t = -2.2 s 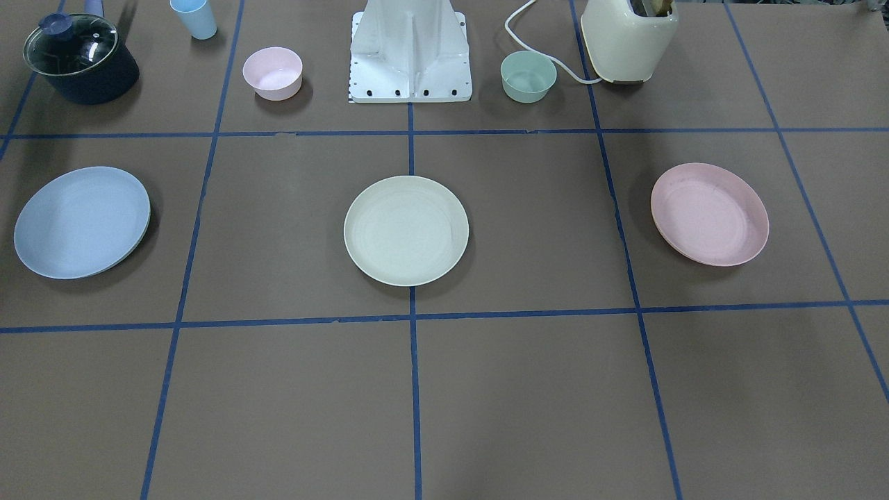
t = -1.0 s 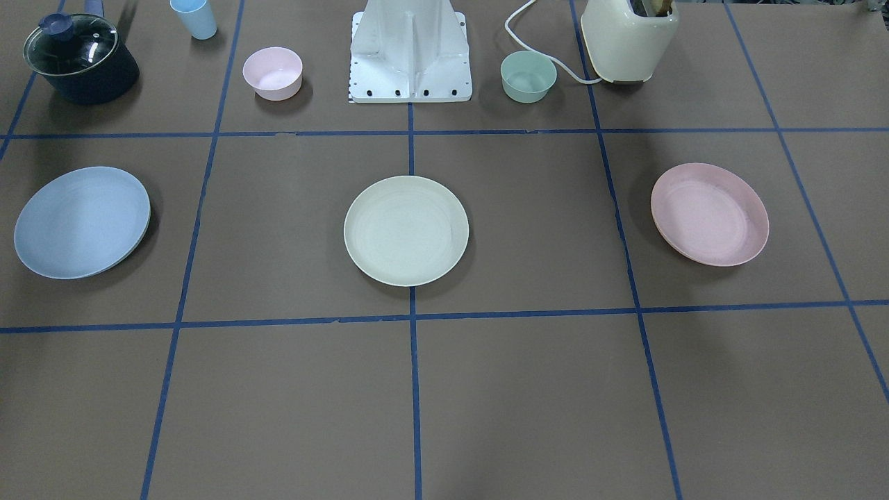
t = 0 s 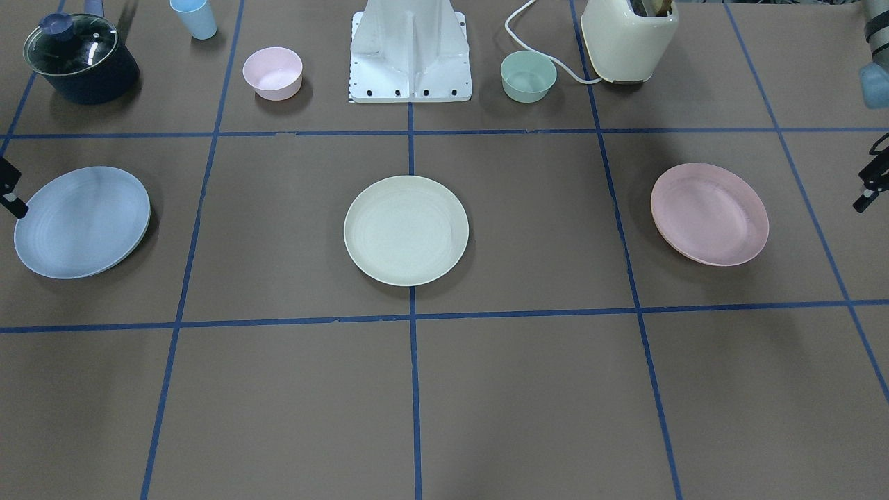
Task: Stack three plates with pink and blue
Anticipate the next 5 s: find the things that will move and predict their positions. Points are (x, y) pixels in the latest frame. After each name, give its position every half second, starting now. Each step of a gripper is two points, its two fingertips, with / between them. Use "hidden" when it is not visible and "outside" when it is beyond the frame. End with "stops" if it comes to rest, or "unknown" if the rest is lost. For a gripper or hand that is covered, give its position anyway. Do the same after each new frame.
pink plate: (710, 214) (710, 214) (710, 214) (704, 212) (694, 208) (654, 208) (557, 214) (484, 218) (414, 222) (404, 229) (403, 229)
robot's left gripper: outside/(862, 211) (839, 235)/(795, 220) (778, 237)/(744, 227) (754, 231)/(745, 228) (742, 220)/(740, 219) (723, 222)/(720, 221) (610, 226)/(607, 225) (494, 228)/(492, 228) (472, 230)/(470, 229) (468, 228)/(458, 227) (501, 226)/(457, 216)
robot's right gripper: (19, 216)/outside (35, 216)/outside stops

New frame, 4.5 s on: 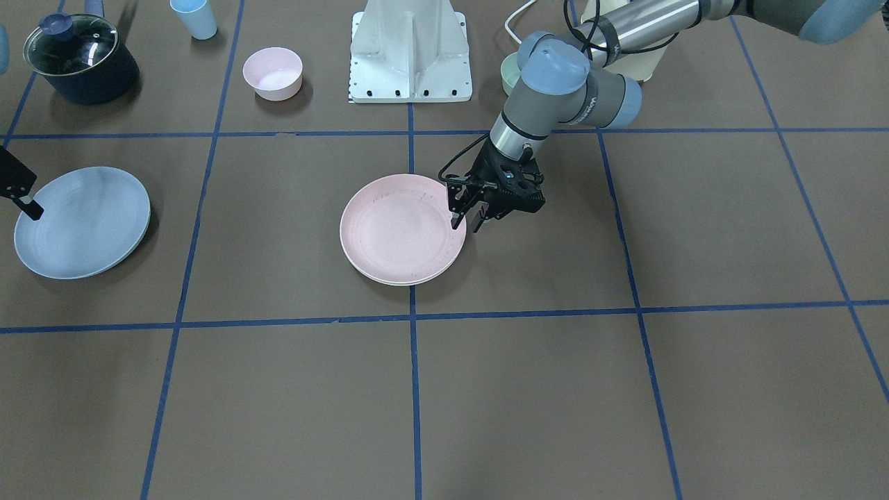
blue plate: (82, 222) (82, 222) (82, 222) (82, 222) (84, 222) (89, 223) (139, 229) (190, 236) (257, 231) (337, 218) (408, 208)
robot's left gripper: (469, 229)/(456, 226) (505, 227)/(460, 216) (609, 238)/(559, 219) (690, 250)/(635, 228) (694, 249)/(639, 227) (694, 249)/(639, 227) (693, 249)/(638, 227) (701, 250)/(645, 228) (832, 259)/(765, 235) outside outside
robot's right gripper: (37, 217)/outside (31, 213)/outside (17, 192)/outside (27, 201)/outside (44, 215)/(9, 222) (40, 220)/(23, 223) (49, 217)/(47, 218) (114, 235)/(112, 235) (235, 235)/(233, 235) (329, 215)/(327, 216) (348, 205)/(345, 205)

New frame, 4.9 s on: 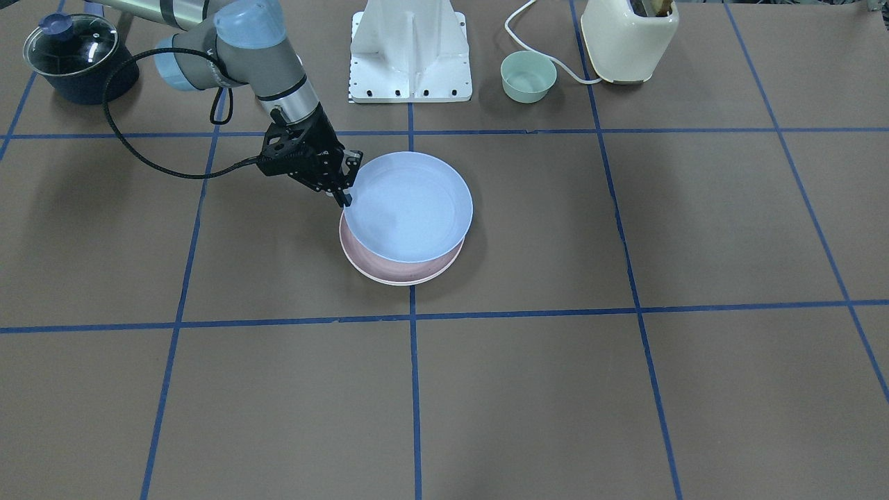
blue plate: (408, 207) (405, 217) (401, 226) stops
robot's right gripper: (348, 205)/(345, 205) (348, 212)/(328, 214) (327, 225)/(279, 228) (215, 252)/(152, 260) (51, 251)/outside outside outside outside outside stops

